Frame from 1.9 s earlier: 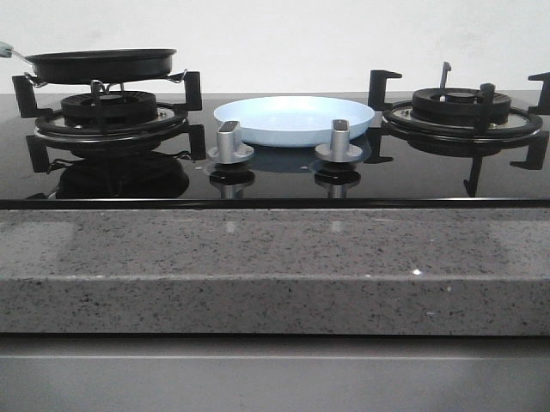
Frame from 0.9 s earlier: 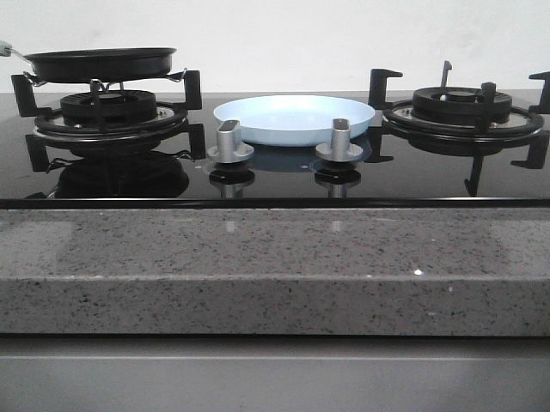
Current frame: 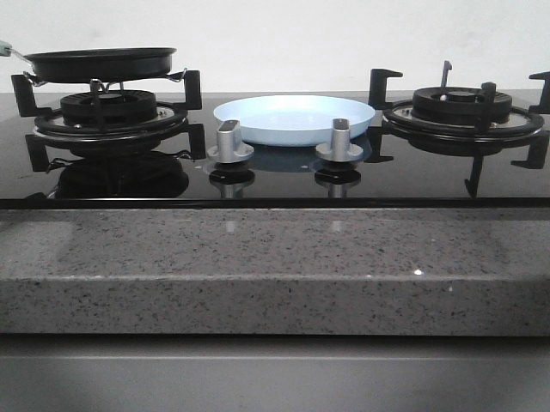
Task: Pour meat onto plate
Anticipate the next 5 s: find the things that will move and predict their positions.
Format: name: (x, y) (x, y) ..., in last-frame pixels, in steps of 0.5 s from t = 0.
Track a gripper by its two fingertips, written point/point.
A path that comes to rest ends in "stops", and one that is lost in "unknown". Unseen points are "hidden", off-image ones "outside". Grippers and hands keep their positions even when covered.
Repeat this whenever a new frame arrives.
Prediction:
light blue plate: (294, 120) (294, 120) (294, 120) (294, 120) (294, 120) (294, 120) (294, 120) (291, 120) (290, 113) (291, 96) (292, 80)
robot's right gripper: outside outside outside (437, 10)/(499, 22) (360, 64)/(410, 77) (345, 103)/(394, 114) (343, 96)/(380, 106) (339, 94)/(370, 103) (341, 98)/(372, 106) (350, 113)/(358, 115) (357, 77)/(359, 78)

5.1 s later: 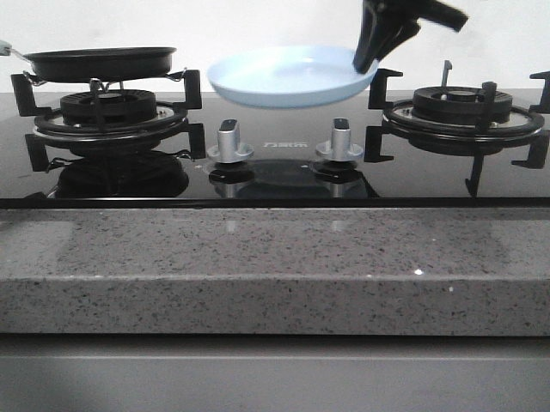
light blue plate: (292, 76) (298, 81) (300, 90) (289, 113) (282, 114) stops
black frying pan: (100, 65) (100, 65) (100, 65) (100, 65) (100, 65) (100, 65) (100, 65) (100, 65) (100, 65) (101, 64) (103, 49)
robot's left gripper: outside outside outside outside outside outside outside outside outside/(1, 7) outside outside
robot's right gripper: (362, 61)/(363, 62) outside/(390, 1) (397, 75)/(400, 76) (377, 97)/(379, 98) stops

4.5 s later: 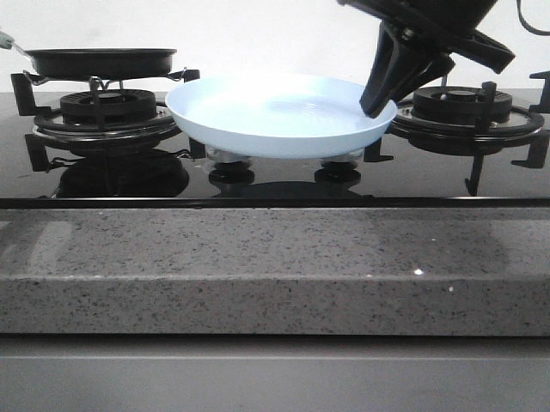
black frying pan: (101, 64) (103, 48) (105, 4) hidden (193, 16) (208, 16) (223, 17) (218, 13) (217, 8) (217, 3) (230, 3)
brown meat pieces: hidden hidden hidden hidden (209, 18) (220, 27) (231, 37) (228, 54) (230, 63) (232, 71) (235, 92)

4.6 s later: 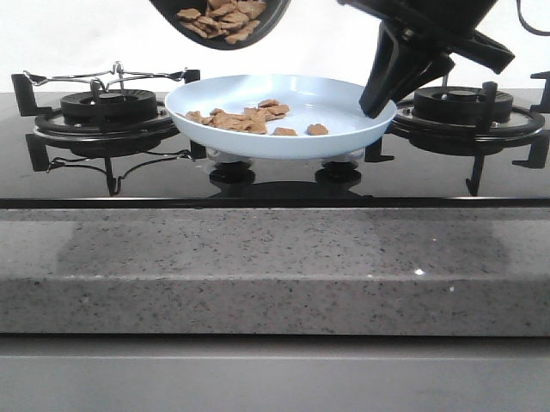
black frying pan: (217, 2) (234, 3) (250, 2) (224, 2) (154, 6) (108, 17) (101, 39) (97, 56) (98, 62) stops
brown meat pieces: (232, 73) (236, 98) (238, 113) stops

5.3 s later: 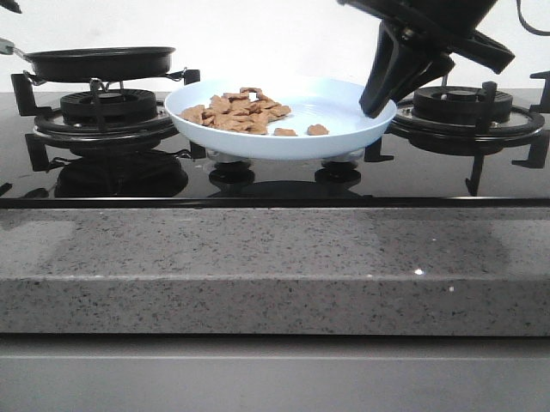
light blue plate: (280, 117) (280, 117) (280, 117) (280, 117) (280, 117) (280, 117) (280, 117) (280, 117) (275, 102) (283, 23) (280, 117)
brown meat pieces: (238, 113) (238, 113) (238, 113) (238, 113) (238, 113) (238, 113) (238, 113) (238, 113) (235, 100) (249, 22) (250, 116)
robot's left gripper: outside/(9, 2) outside (6, 23)/(8, 20) outside outside outside outside outside stops
robot's right gripper: (373, 99)/(376, 100) (373, 99)/(376, 100) (373, 99)/(376, 100) (373, 99)/(376, 100) (373, 99)/(376, 100) (373, 99)/(376, 100) (373, 99)/(376, 100) (373, 99)/(376, 100) (369, 79)/(371, 80) (364, 12)/(366, 13) (351, 101)/(353, 102)

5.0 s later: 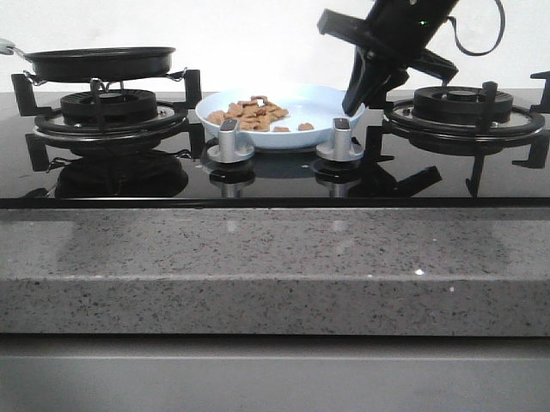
robot's right gripper: (351, 101)/(353, 102) (346, 98)/(362, 105) (357, 61)/(357, 61) (365, 28)/(365, 28) outside outside outside outside stops

